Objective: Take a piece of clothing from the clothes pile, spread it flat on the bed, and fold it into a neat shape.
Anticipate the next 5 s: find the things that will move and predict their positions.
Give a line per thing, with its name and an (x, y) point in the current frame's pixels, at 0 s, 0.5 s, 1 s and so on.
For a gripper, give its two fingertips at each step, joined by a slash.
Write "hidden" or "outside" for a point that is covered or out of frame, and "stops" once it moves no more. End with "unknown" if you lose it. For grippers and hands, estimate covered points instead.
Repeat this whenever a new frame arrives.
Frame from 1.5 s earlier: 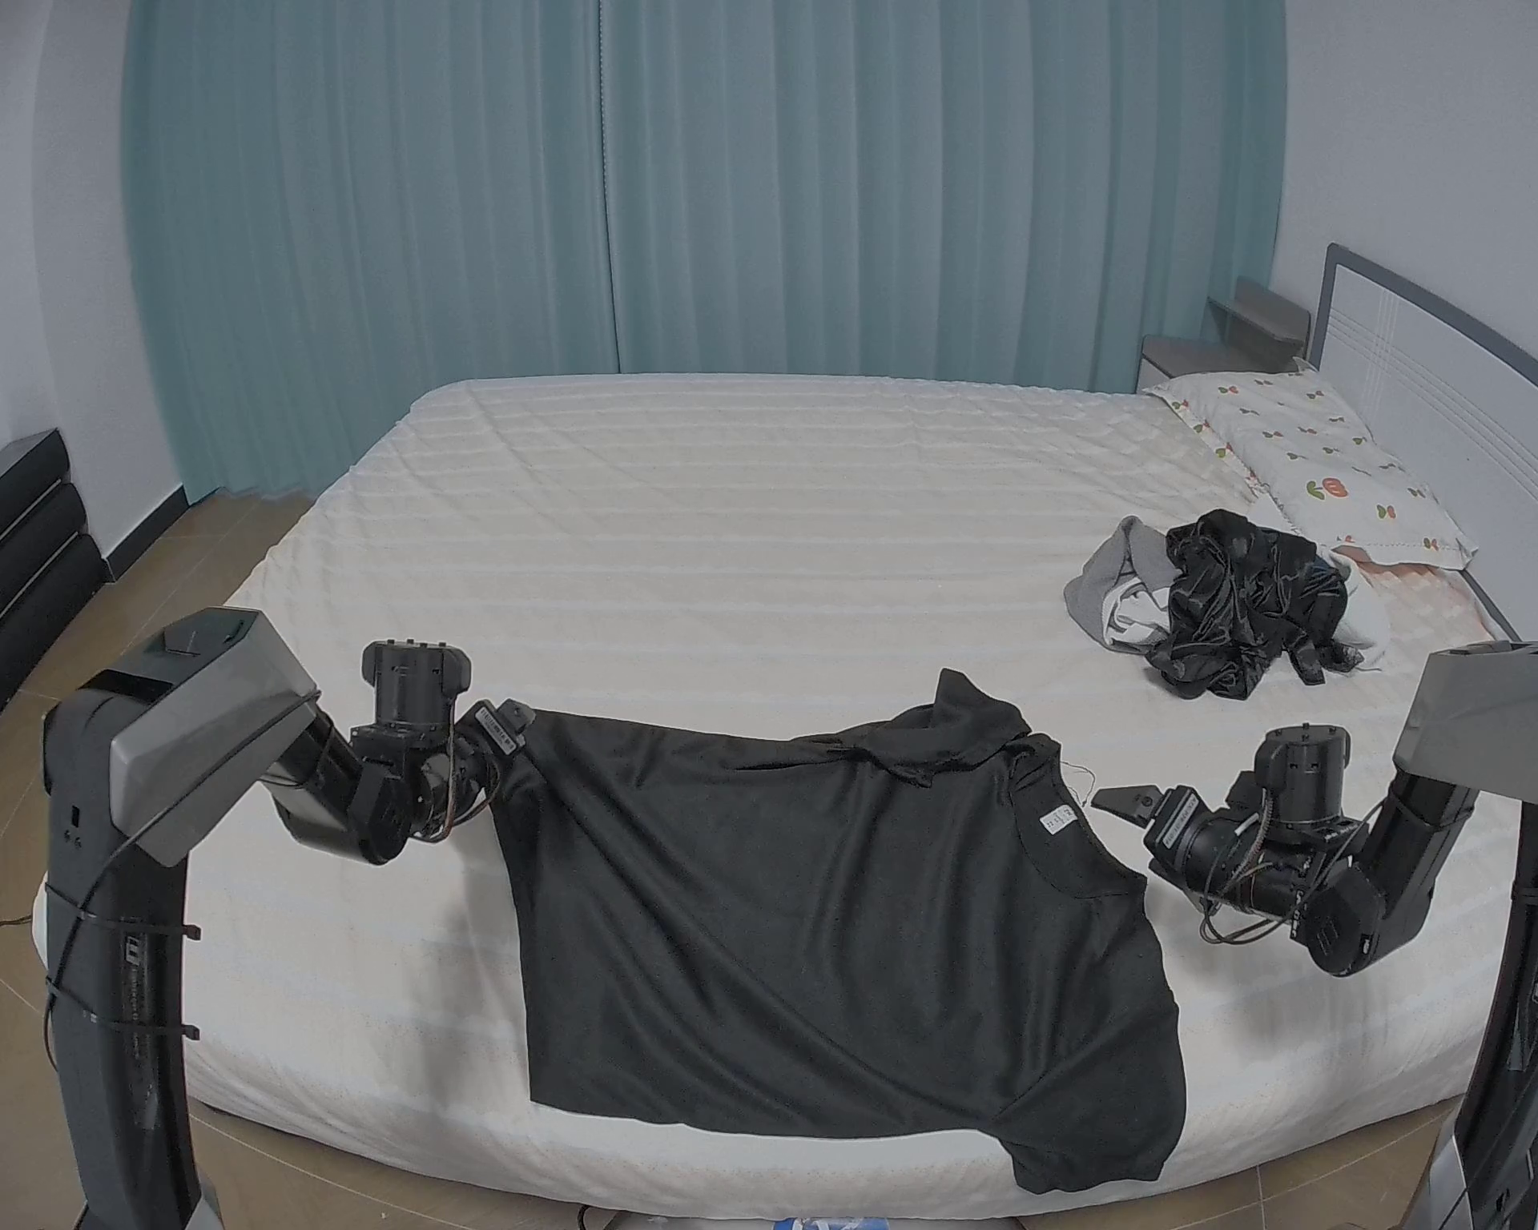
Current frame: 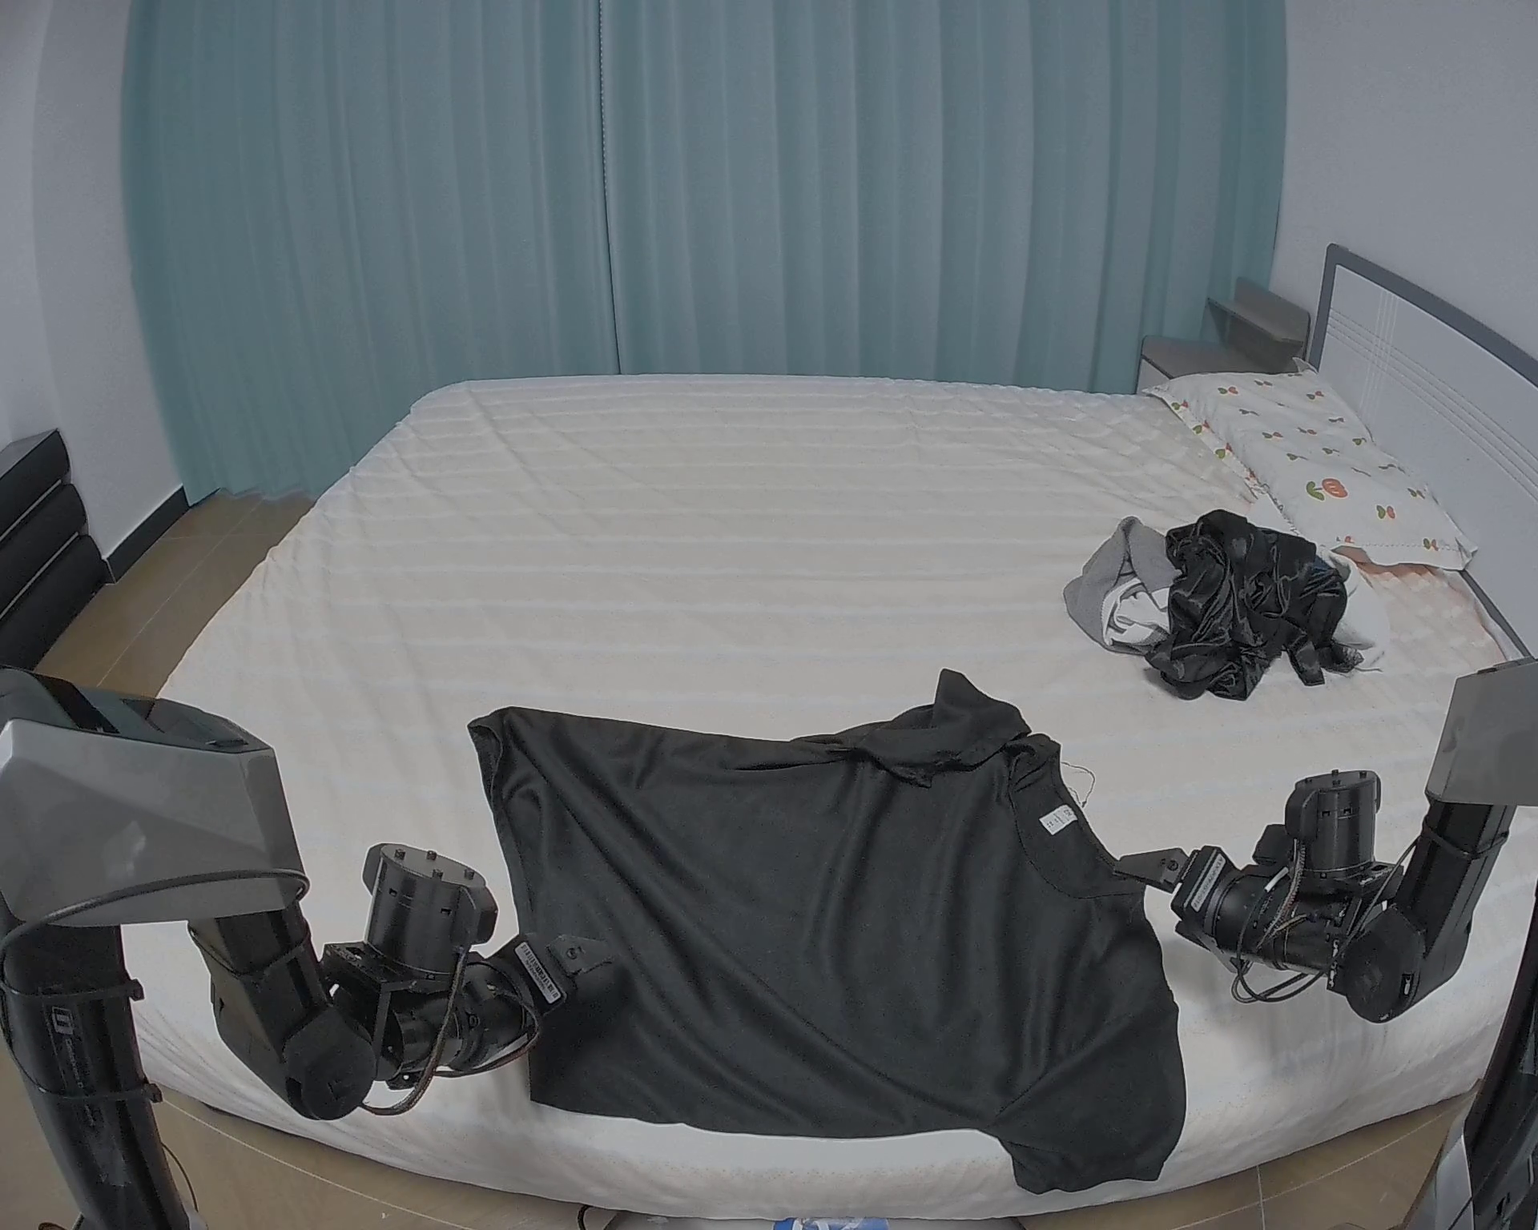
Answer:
robot's left gripper: (526, 1010)/(604, 953) (573, 989)/(578, 986) (618, 1007)/(624, 1004) (567, 1020)/(661, 970) (535, 999)/(621, 939) (572, 982)/(648, 918) (574, 991)/(658, 952) (581, 1025)/(662, 995) (524, 991)/(567, 923) (455, 961)/(477, 884) (465, 966)/(495, 892)

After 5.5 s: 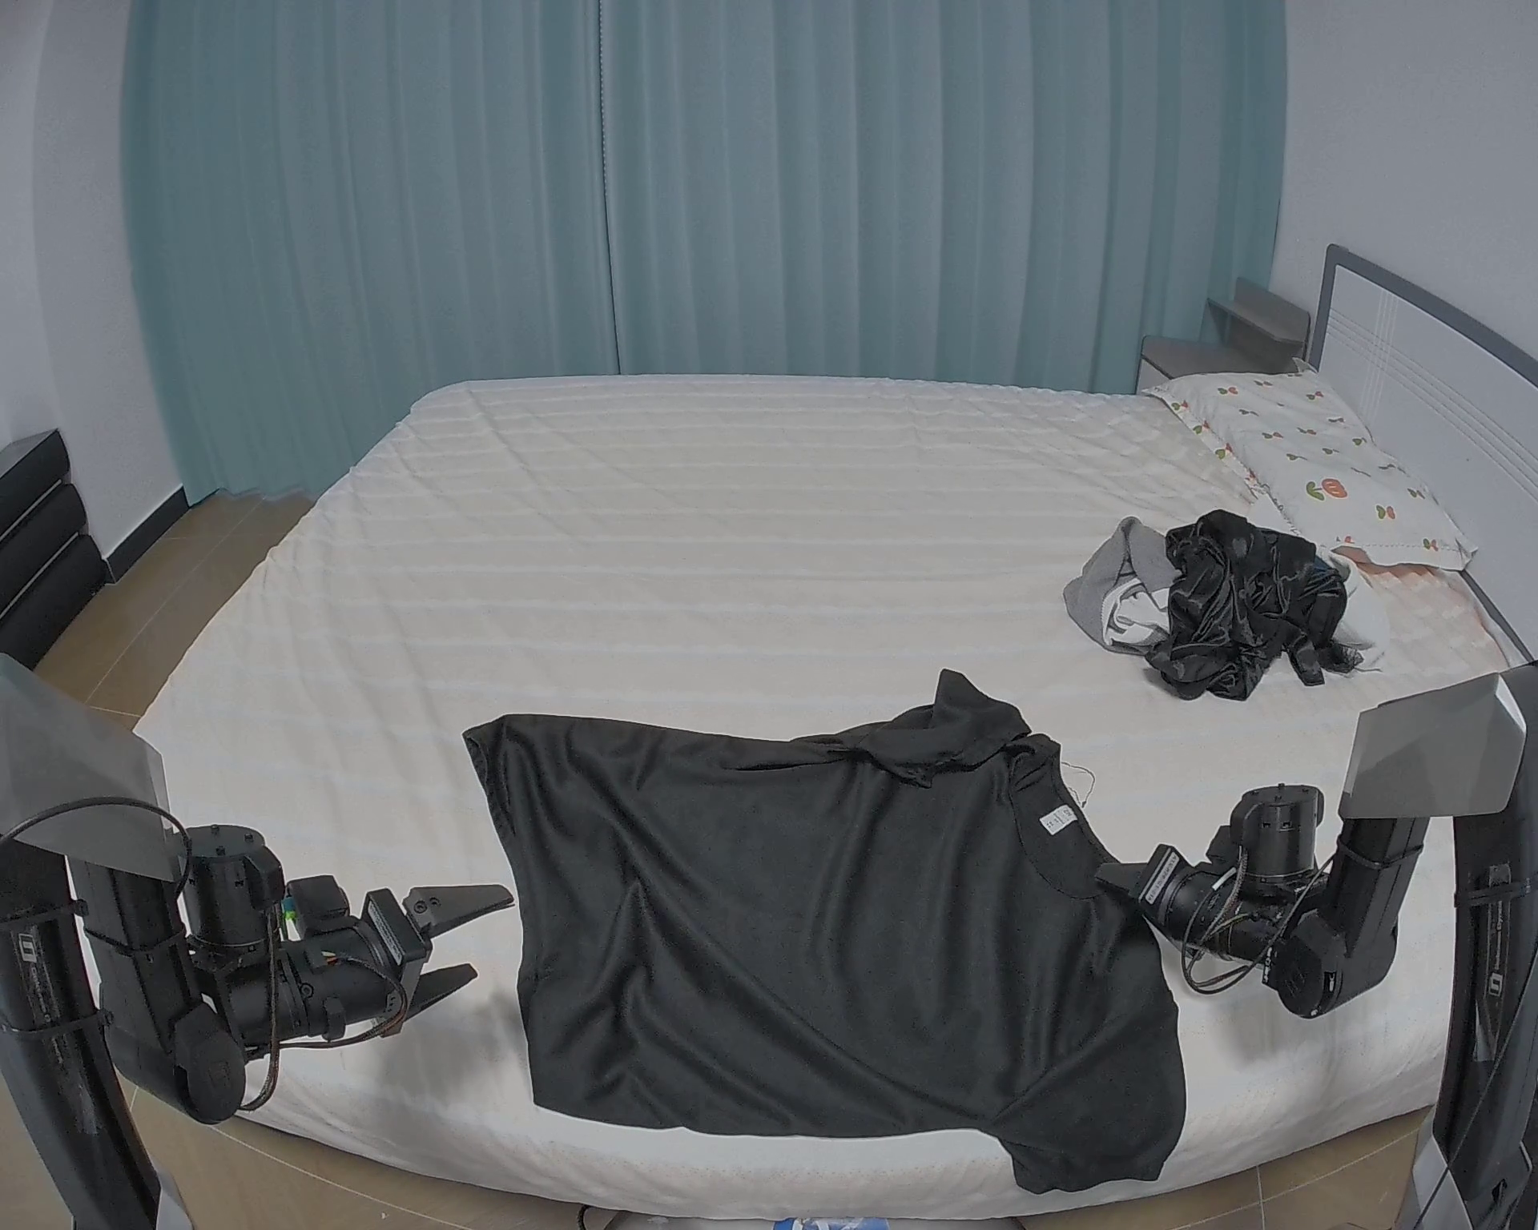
black T-shirt: (846, 930) (853, 925) (865, 918) (882, 913) (896, 909) (905, 907) (911, 906) (911, 906) (908, 908) stops
robot's left gripper: (473, 968)/(508, 895) (471, 971)/(513, 902) (493, 983)/(556, 925) (517, 996)/(587, 945) (518, 1003)/(591, 957) (536, 1014)/(614, 973) (550, 1054)/(637, 1021) (590, 1046)/(595, 1044) (565, 1042)/(570, 1040) (543, 1030)/(548, 1029) (518, 1023)/(523, 1021)
robot's right gripper: (1119, 867)/(1135, 883) (1195, 866)/(1198, 869) (1226, 854)/(1229, 858) (1245, 848)/(1247, 852) (1270, 836)/(1272, 840) (1283, 827)/(1286, 831) (1285, 830)/(1287, 834) (1283, 833)/(1286, 837) (1267, 789)/(1307, 854) (1233, 892)/(1288, 944) (1208, 995)/(1269, 1030)

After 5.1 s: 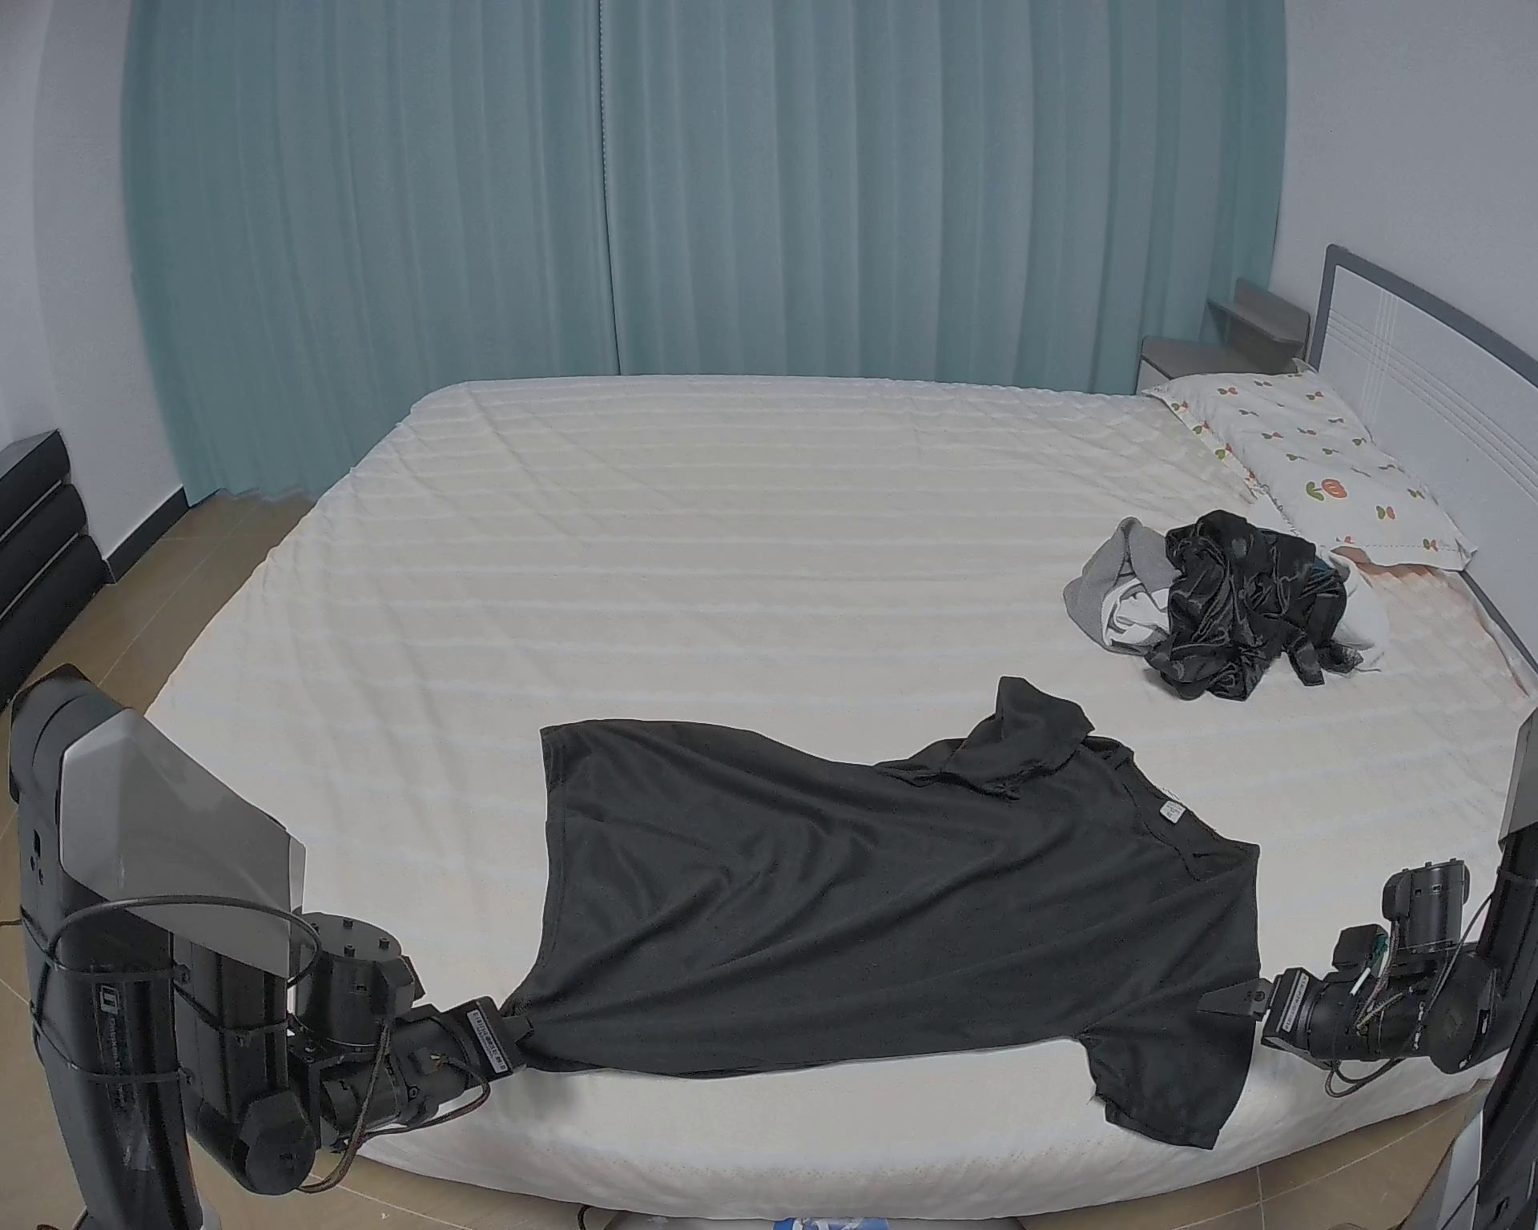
black T-shirt: (896, 903) (894, 903) (889, 924) (883, 945) (872, 961) (860, 975) stops
robot's left gripper: (518, 1023)/(523, 1021) (517, 1021)/(522, 1019) (497, 1022)/(502, 1020) (446, 1053)/(451, 1052) (426, 1101)/(433, 1102) (440, 1148)/(447, 1149) (403, 1123)/(512, 1139) (421, 1054)/(513, 1037) (460, 1018)/(525, 955) (478, 1018)/(539, 949) (478, 1020)/(539, 950)
robot's right gripper: (1205, 996)/(1266, 1030) (1222, 1026)/(1226, 1028) (1235, 1087)/(1239, 1088) (1252, 1136)/(1257, 1136) (1255, 1144)/(1259, 1144) (1258, 1139)/(1262, 1139) (1220, 1107)/(1298, 1105) (1161, 821)/(1227, 886) (1022, 711)/(1084, 783) (985, 718)/(1044, 784) (976, 596)/(1027, 658)

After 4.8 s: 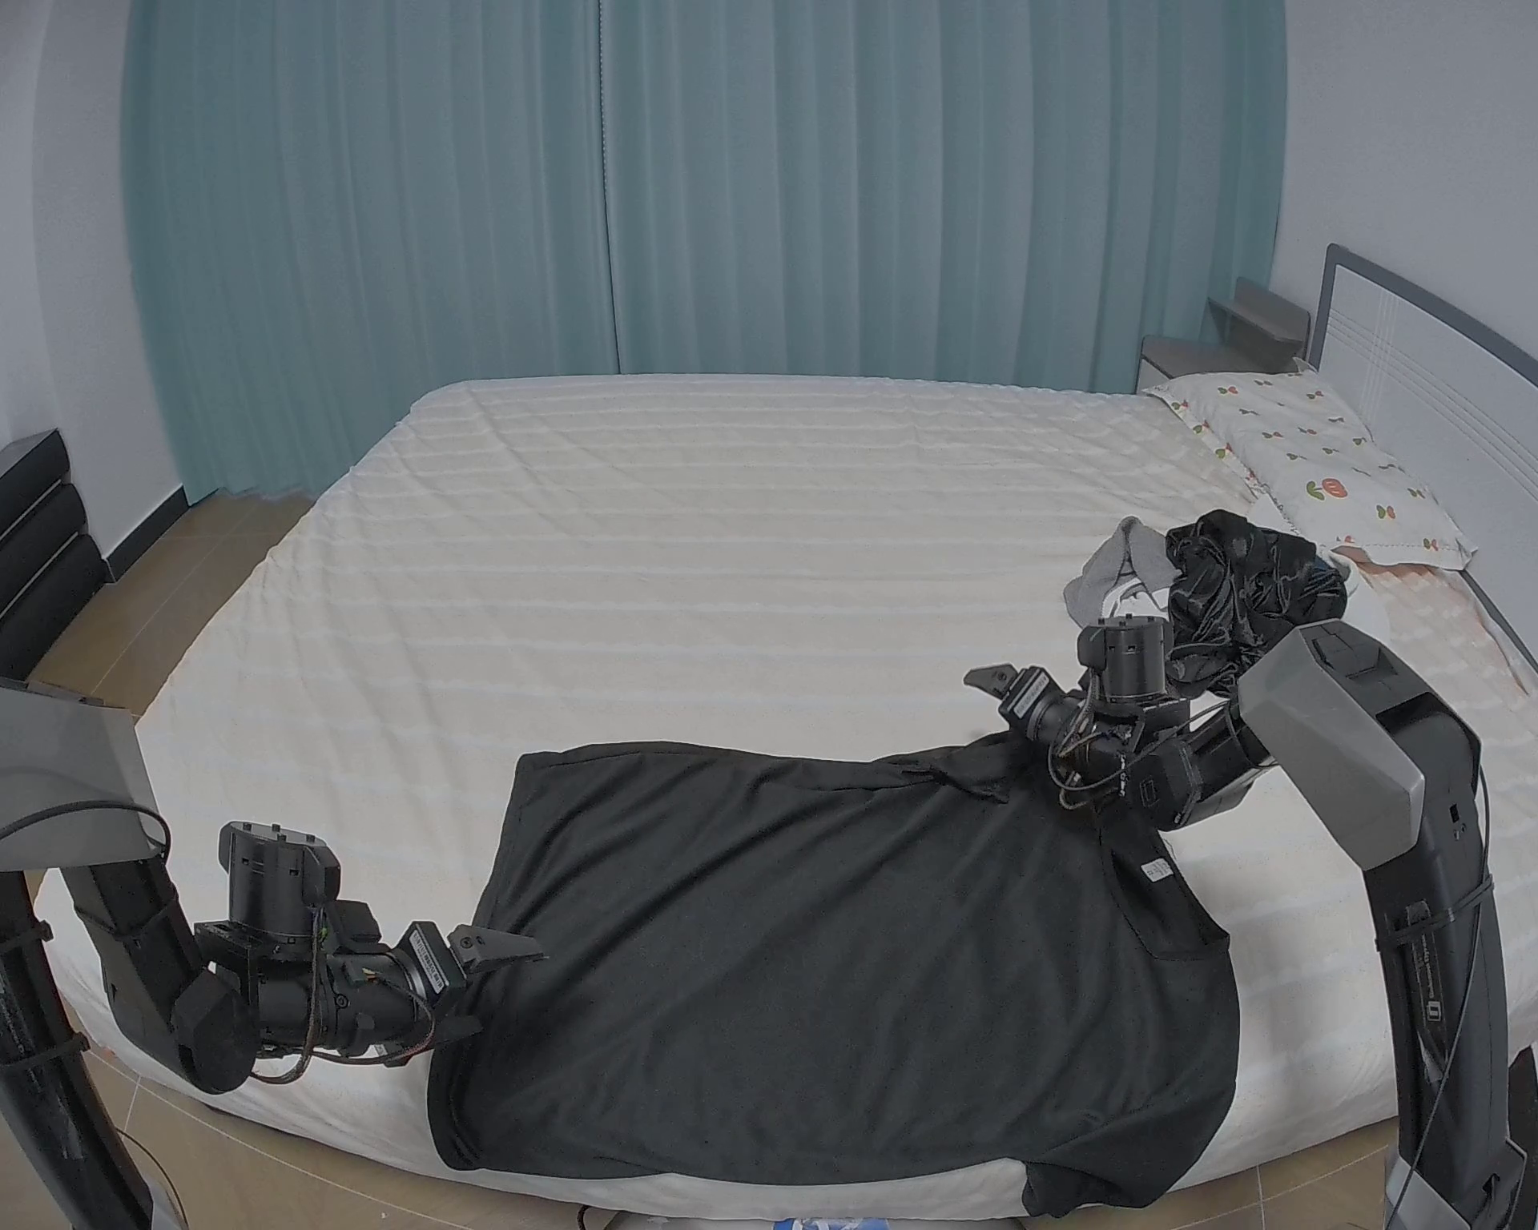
robot's right gripper: (974, 654)/(1029, 718) (972, 586)/(1027, 638) (957, 641)/(1023, 682) (918, 678)/(992, 711) (939, 688)/(1014, 722) (896, 671)/(972, 704) (895, 632)/(967, 667) (941, 666)/(1012, 703) (901, 683)/(974, 717) (865, 628)/(929, 665) (909, 612)/(976, 654)

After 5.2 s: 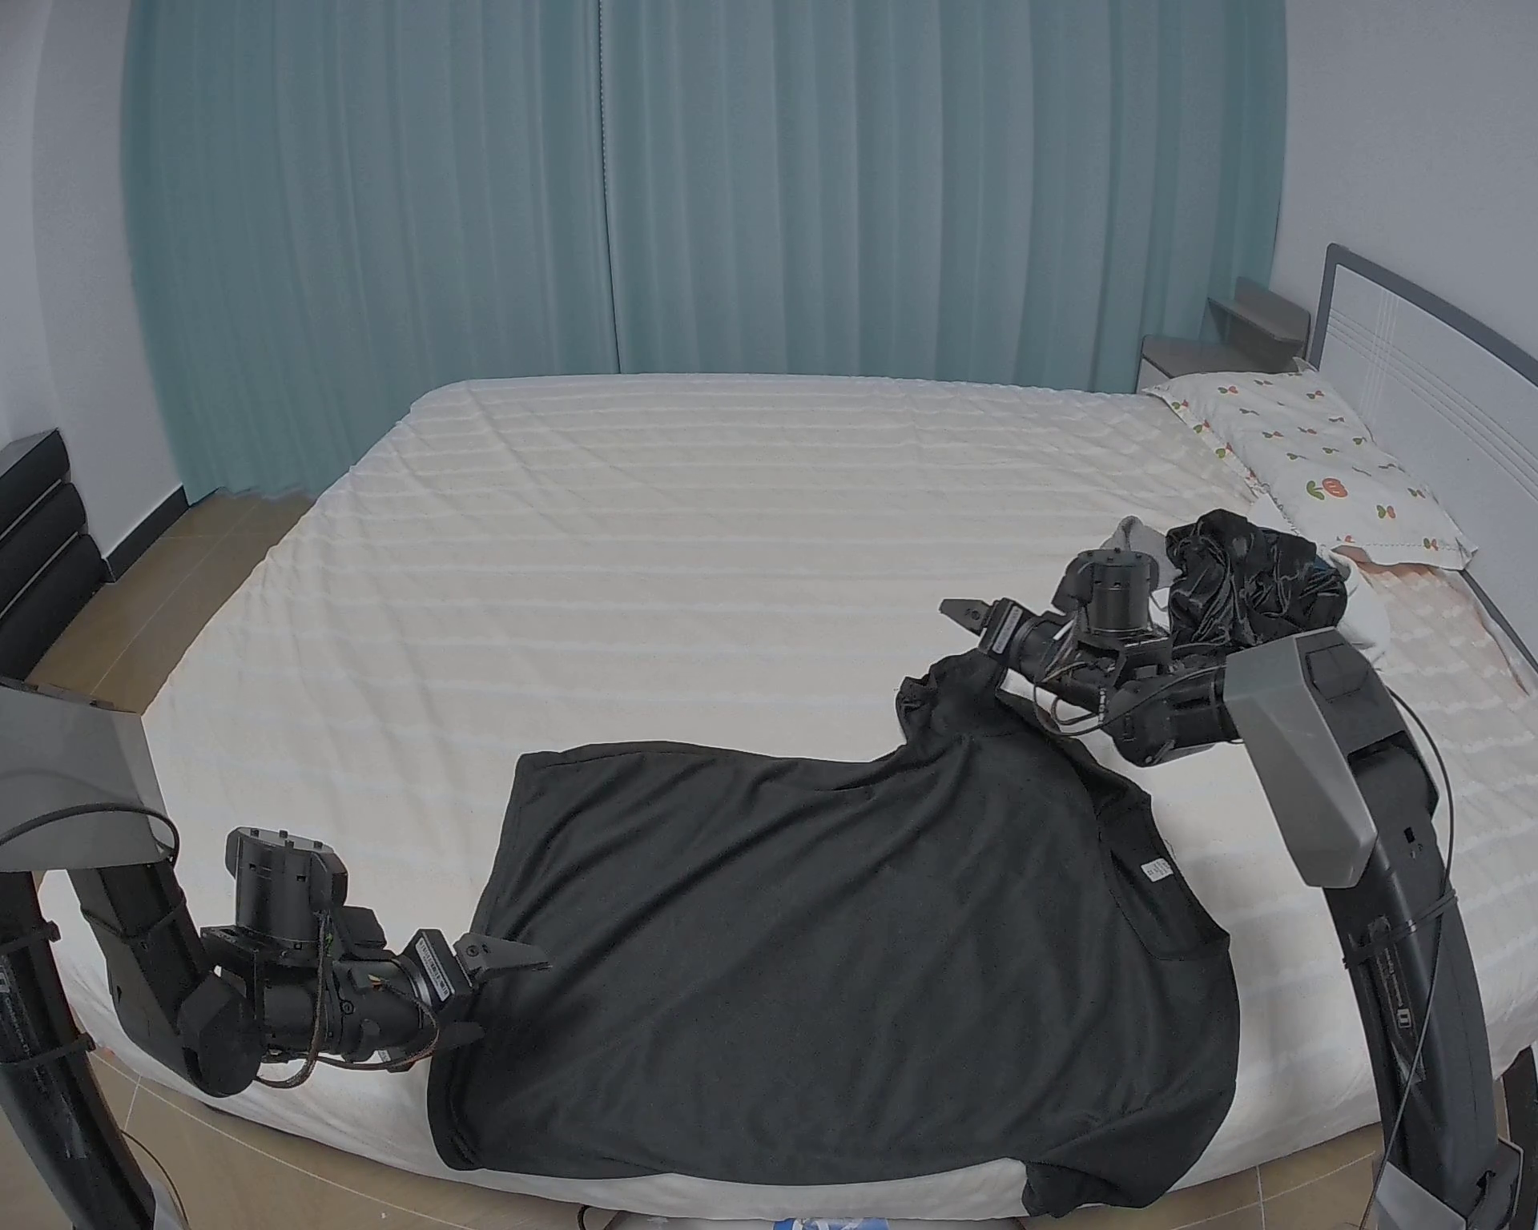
robot's left gripper: (481, 1026)/(545, 958) (481, 1026)/(545, 958) (481, 1026)/(545, 958) (479, 1004)/(538, 929) (469, 839)/(522, 750) (512, 756)/(570, 684) (509, 771)/(565, 704) (522, 779)/(568, 732) (526, 725)/(529, 722) (509, 716)/(512, 712) (509, 725)/(512, 721)
robot's right gripper: (965, 600)/(1032, 641) (1014, 673)/(1084, 703) (1037, 708)/(1059, 716) (1071, 694)/(1075, 696) (1081, 695)/(1085, 697) (1089, 703)/(1093, 705) (1080, 703)/(1084, 705) (1080, 695)/(1085, 697) (1083, 682)/(1087, 685) (1086, 661)/(1091, 663) (1081, 675)/(1085, 677)

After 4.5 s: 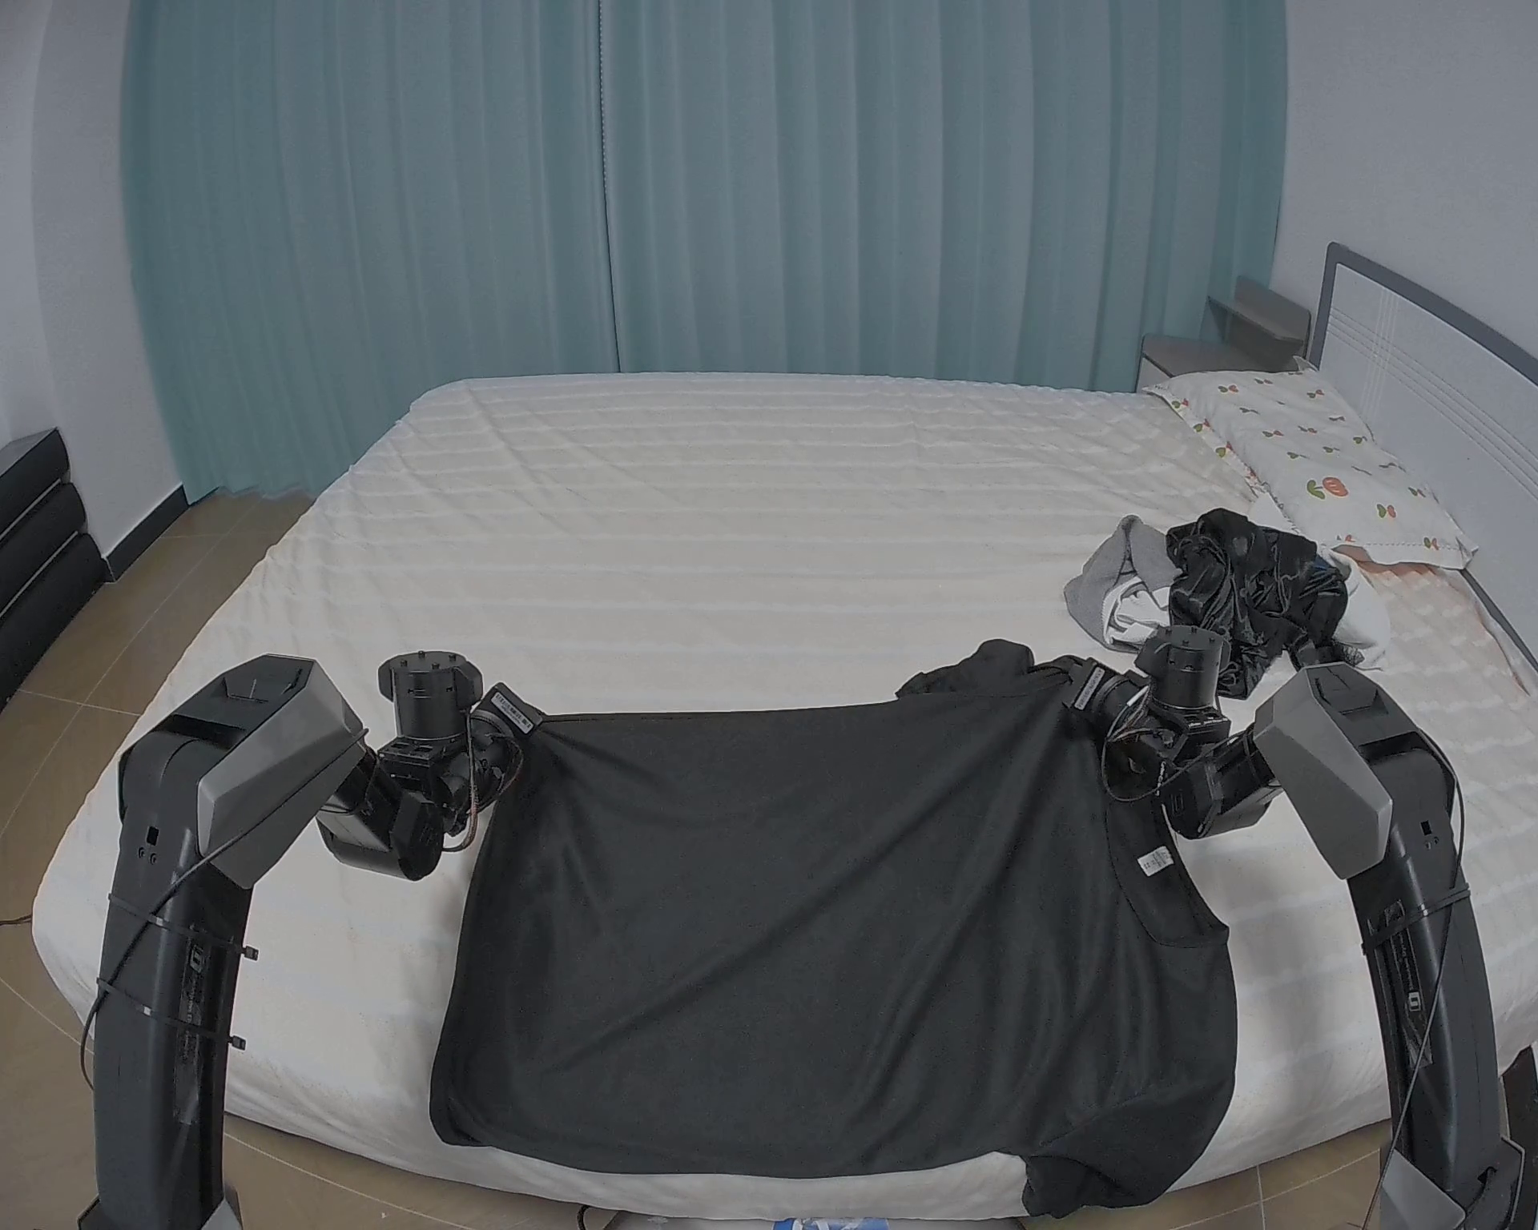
robot's left gripper: (509, 716)/(512, 712) (509, 725)/(512, 721) (512, 730)/(515, 727) (513, 734)/(516, 730) (512, 734)/(515, 731) (503, 718)/(507, 714) (495, 714)/(498, 710) (477, 747)/(530, 684) (465, 754)/(518, 687) (453, 778)/(508, 704) (472, 927)/(533, 847)
robot's right gripper: (1086, 661)/(1091, 663) (1081, 675)/(1085, 677) (1039, 663)/(1098, 701) (1046, 676)/(1085, 702) (1085, 675)/(1089, 678) (1100, 641)/(1103, 643) (1090, 640)/(1094, 642) (1059, 650)/(1112, 683) (1093, 665)/(1156, 707) (1144, 732)/(1209, 781) (1185, 853)/(1243, 905)

